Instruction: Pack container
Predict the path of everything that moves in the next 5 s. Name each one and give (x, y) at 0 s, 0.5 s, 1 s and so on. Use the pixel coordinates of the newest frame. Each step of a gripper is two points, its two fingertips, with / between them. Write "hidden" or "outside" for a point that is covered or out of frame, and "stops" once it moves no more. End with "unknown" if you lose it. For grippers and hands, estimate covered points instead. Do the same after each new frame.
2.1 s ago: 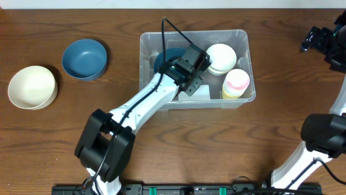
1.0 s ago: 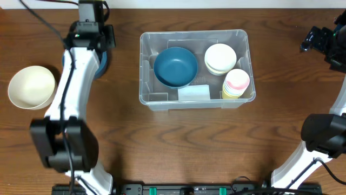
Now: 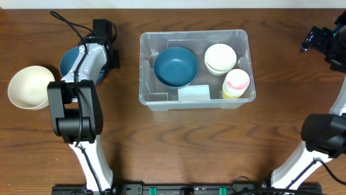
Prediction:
blue bowl: (82, 66) (116, 62) (149, 59) (170, 58) (172, 61) (174, 64) stops
cream bowl: (32, 88) (32, 88) (32, 88) (32, 88) (32, 88) (32, 88) (32, 88) (32, 88) (32, 88) (35, 90) (43, 61)
robot's left gripper: (106, 65)/(106, 65) (109, 43)/(110, 43) (182, 66)/(183, 66) (192, 80)/(192, 80) (190, 74)/(192, 77) (185, 70)/(191, 77) (85, 39)/(97, 39) (50, 66)/(59, 61) (42, 71)/(51, 66) (54, 79)/(55, 79) (61, 57)/(62, 57)

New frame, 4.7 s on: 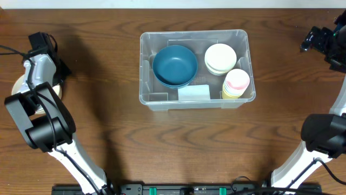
cream bowl: (37, 92) (47, 41) (139, 32) (169, 48) (176, 64) stops
robot's left gripper: (57, 80)/(57, 80) (72, 30)/(73, 30) (180, 48)/(181, 48) (191, 67)/(192, 67) (188, 64)/(195, 71) (168, 50)/(185, 60) (104, 72)/(139, 86) (62, 138)/(102, 149) (40, 156)/(84, 155) (68, 108)/(106, 108) (91, 105)/(124, 109)

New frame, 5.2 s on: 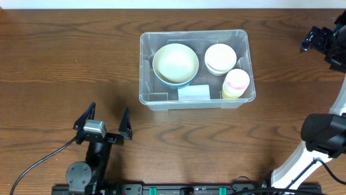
robot's left gripper: (95, 103)/(126, 107) (103, 105)/(131, 110) stops
robot's right gripper: (302, 50)/(330, 67) (302, 50)/(330, 67) (302, 50)/(330, 67) (302, 50)/(330, 67) (295, 49)/(324, 64) (261, 63)/(298, 68) (280, 61)/(317, 67) (271, 94)/(305, 95) (257, 103)/(286, 104) (252, 108)/(281, 108) (252, 109)/(282, 108)

